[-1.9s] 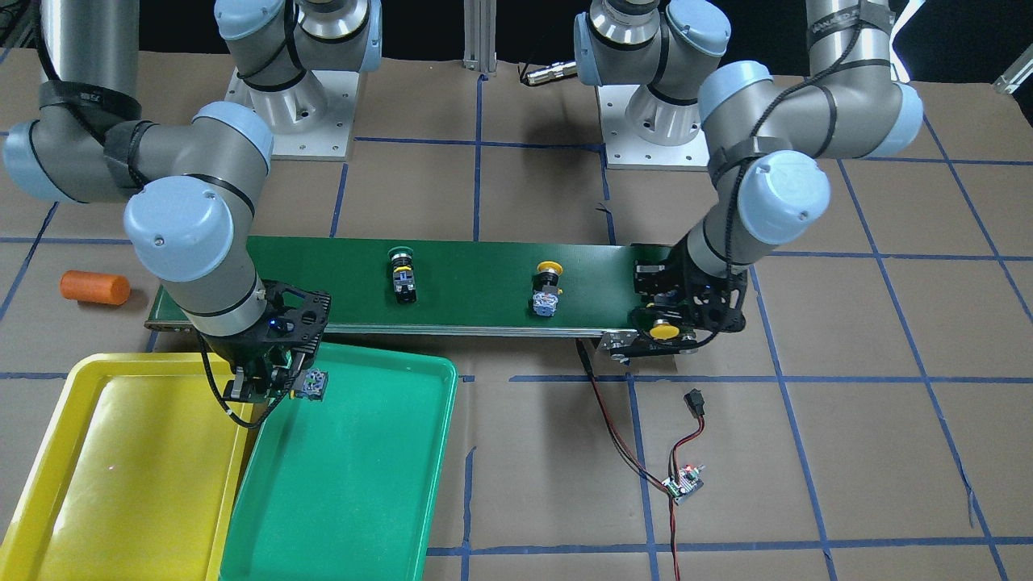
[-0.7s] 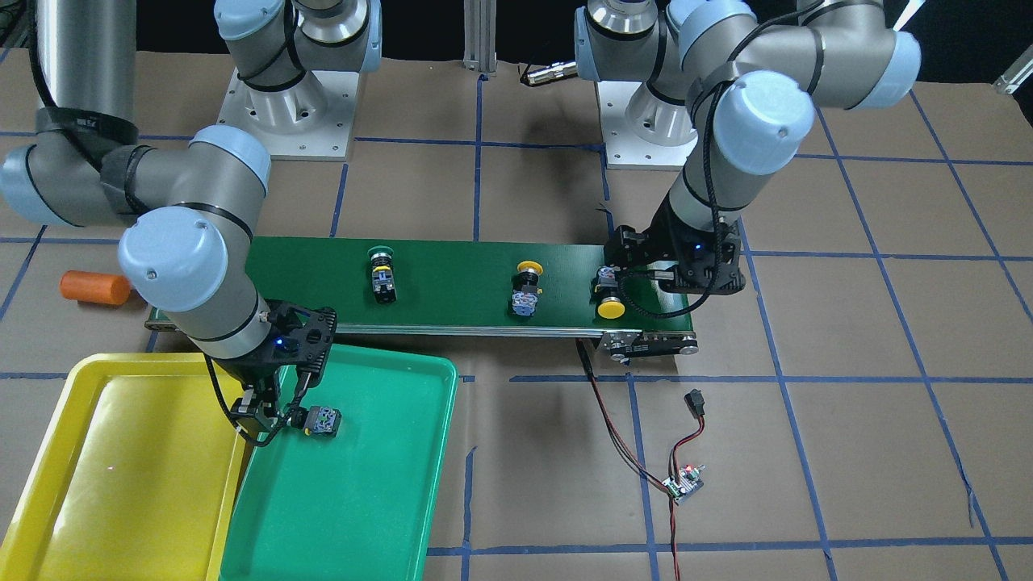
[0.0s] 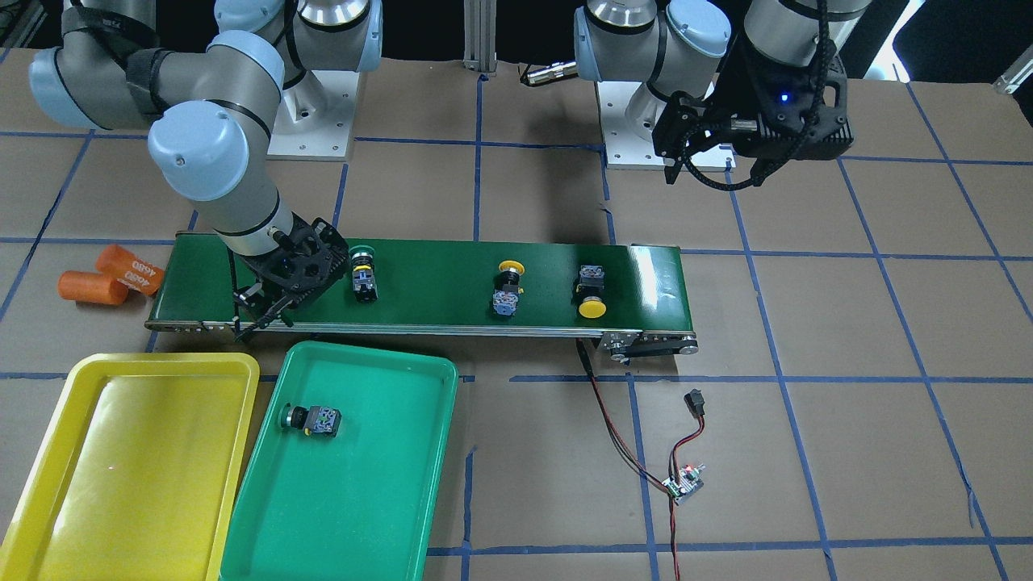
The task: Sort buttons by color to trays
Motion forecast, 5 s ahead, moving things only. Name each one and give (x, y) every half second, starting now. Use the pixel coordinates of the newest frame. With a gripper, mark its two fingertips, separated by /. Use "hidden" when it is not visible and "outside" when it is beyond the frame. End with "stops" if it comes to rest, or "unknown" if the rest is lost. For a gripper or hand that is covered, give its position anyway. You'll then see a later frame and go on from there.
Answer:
green push button: (363, 274) (355, 274) (350, 274) hidden hidden (381, 418) (391, 421) (403, 424) stops
yellow push button with blue base: (507, 287) (499, 287) (490, 287) (478, 287) (467, 286) (456, 286) (446, 286) (436, 286) (424, 286) (412, 286) (400, 286)
yellow push button with black body: (591, 290) (583, 290) (574, 290) (562, 290) (551, 290) (540, 290) (530, 290) (520, 290) (508, 290) (496, 290) (483, 289)
orange cylinder with white print: (129, 270) (135, 247) (136, 235) (127, 244) (120, 251) (113, 258) stops
robot's left gripper: (754, 179)/(676, 177) (768, 167)/(685, 164) (765, 175)/(683, 172) (765, 187)/(684, 185) (766, 189)/(685, 187) (768, 199)/(686, 198) stops
robot's right gripper: (337, 276)/(291, 320) (365, 269)/(317, 304) (366, 266)/(329, 294) (349, 278)/(332, 291) (348, 322)/(331, 337) (394, 384)/(381, 406) (401, 363)/(370, 422) (356, 337)/(317, 398) (289, 320)/(233, 370) (303, 293)/(238, 317) (317, 283)/(253, 287)

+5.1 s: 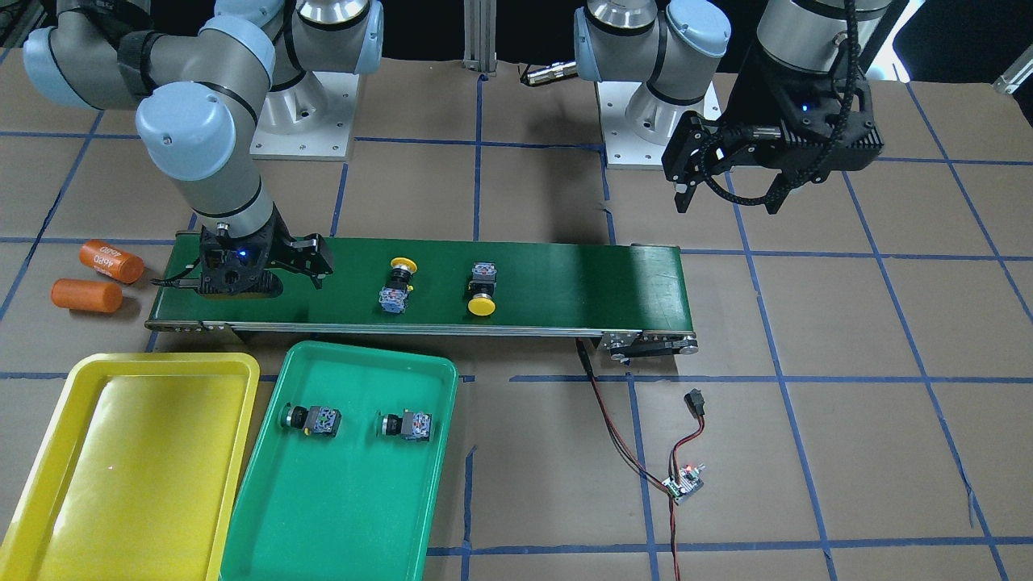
yellow push button with blue base: (397, 286) (384, 285) (370, 285) (357, 284) (348, 284) (335, 284) (323, 284) (313, 285) (304, 285) (281, 311) (241, 366)
yellow push button with black body: (481, 289) (468, 289) (455, 289) (443, 289) (434, 287) (420, 287) (408, 287) (397, 287) (387, 287) (374, 287) (360, 286)
robot's right gripper: (318, 283)/(255, 285) (320, 282)/(258, 281) (321, 282)/(259, 281) (323, 283)/(262, 280) (324, 283)/(263, 280) (324, 283)/(263, 280) (325, 283)/(264, 280) (328, 283)/(269, 280) (325, 284)/(273, 282) (310, 288)/(283, 286) (285, 334)/(255, 333)

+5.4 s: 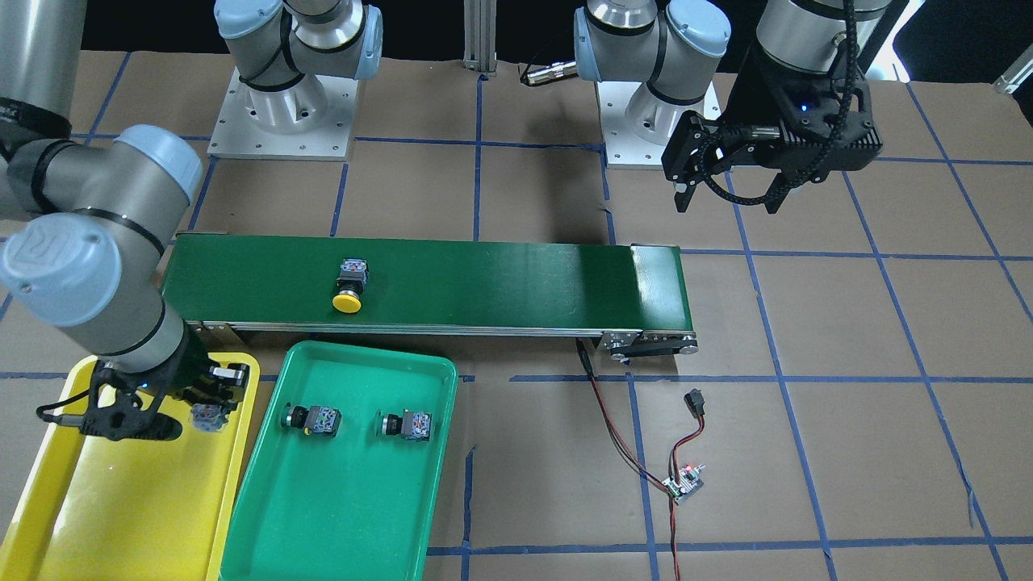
yellow push button with blue base: (211, 407) (197, 428) (184, 448) stops
yellow push button with black body: (349, 286) (339, 286) (330, 286) (317, 286) (304, 286) (296, 288) (288, 291) (246, 333) (185, 396) (136, 447) (138, 446)
robot's right gripper: (237, 398)/(206, 396) (204, 435)/(169, 435) (233, 408)/(162, 408) (282, 330)/(216, 329) (319, 296)/(257, 295) (319, 297)/(271, 296) (298, 308)/(276, 308) (233, 365)/(209, 366) (160, 429)/(134, 432) (156, 435)/(99, 440) (193, 378)/(118, 378)

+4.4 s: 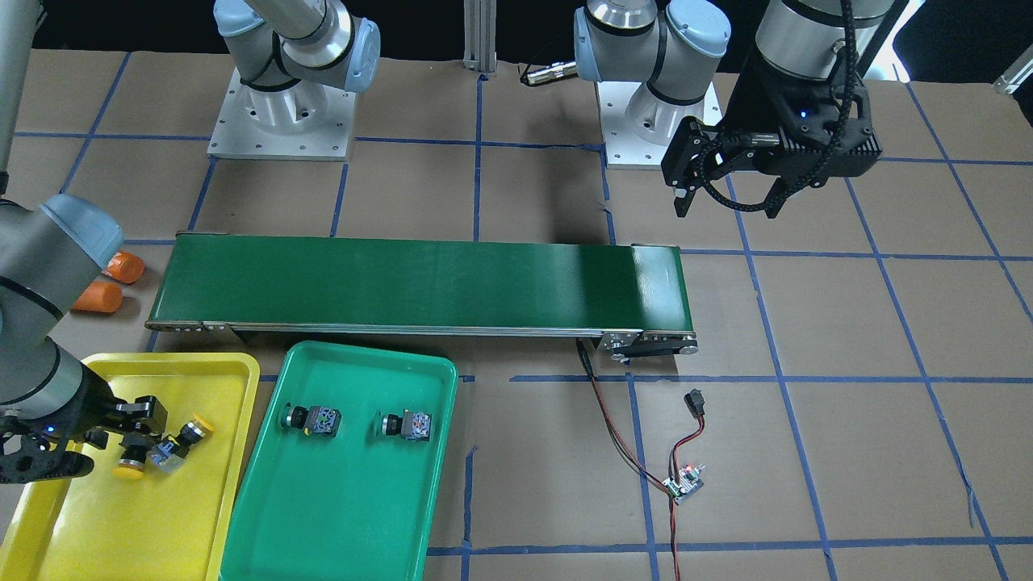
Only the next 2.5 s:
robot's right gripper: (155, 437)/(107, 442) (179, 393)/(105, 394) (272, 287)/(192, 286) (333, 209)/(251, 206) (333, 185)/(251, 181) (333, 179)/(251, 175)

